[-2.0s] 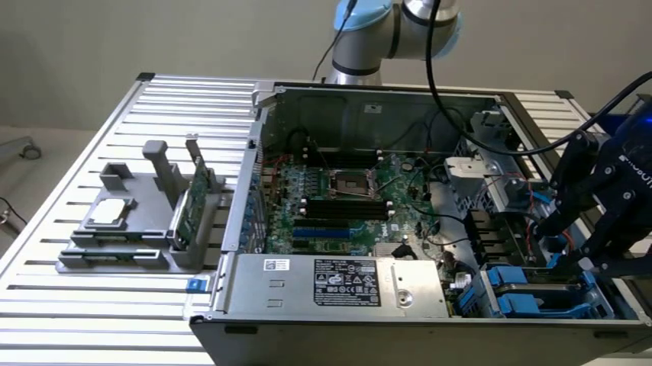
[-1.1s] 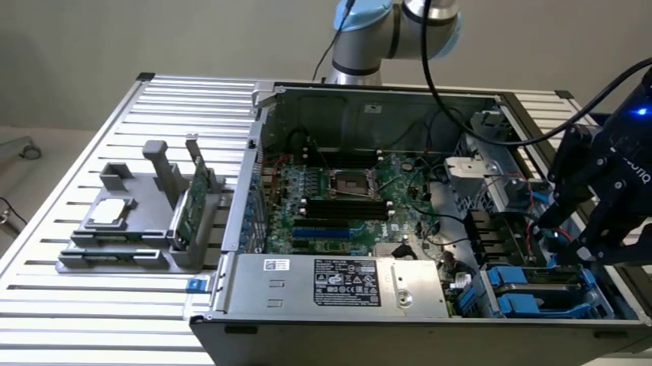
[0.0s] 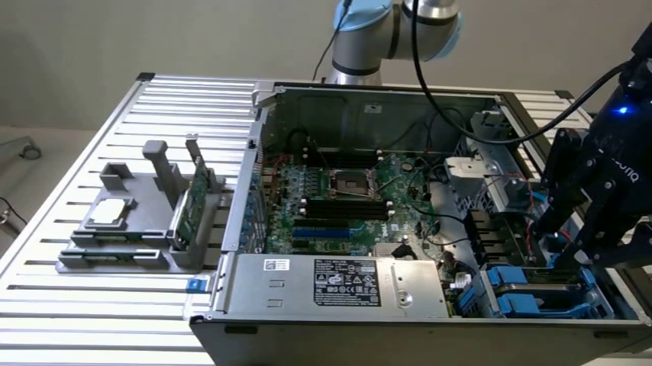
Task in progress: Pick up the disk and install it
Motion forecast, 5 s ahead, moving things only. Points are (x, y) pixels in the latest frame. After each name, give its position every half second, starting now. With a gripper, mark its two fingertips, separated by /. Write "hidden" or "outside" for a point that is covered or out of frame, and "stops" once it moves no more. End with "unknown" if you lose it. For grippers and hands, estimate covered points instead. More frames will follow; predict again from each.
gripper: (562, 265)/(544, 232) (557, 257)/(539, 225) (558, 261)/(539, 229) (557, 261)/(538, 231) (556, 260)/(537, 230) (555, 258)/(536, 229) (553, 253)/(539, 231) (555, 252)/(540, 231) (551, 246)/(545, 237) stops

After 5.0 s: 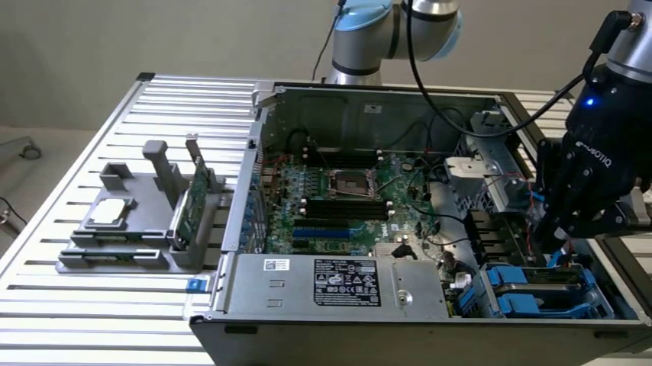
gripper: (546, 247)/(543, 242) (544, 250)/(541, 246) (544, 256)/(541, 251) (544, 261)/(541, 256) stops

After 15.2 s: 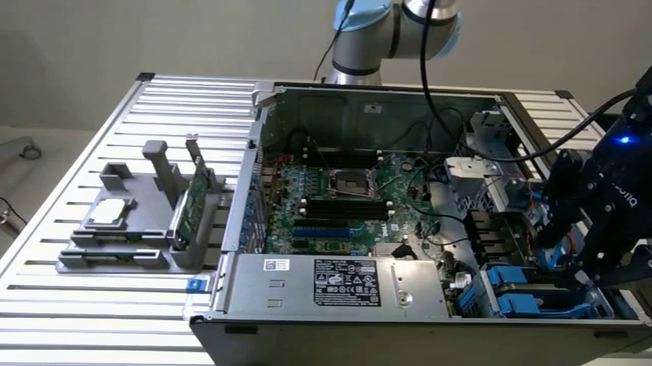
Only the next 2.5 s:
gripper: (561, 282)/(544, 250) (565, 283)/(544, 245) (548, 286)/(528, 247) (527, 285)/(510, 247) (508, 276)/(498, 252) (502, 263)/(501, 260)

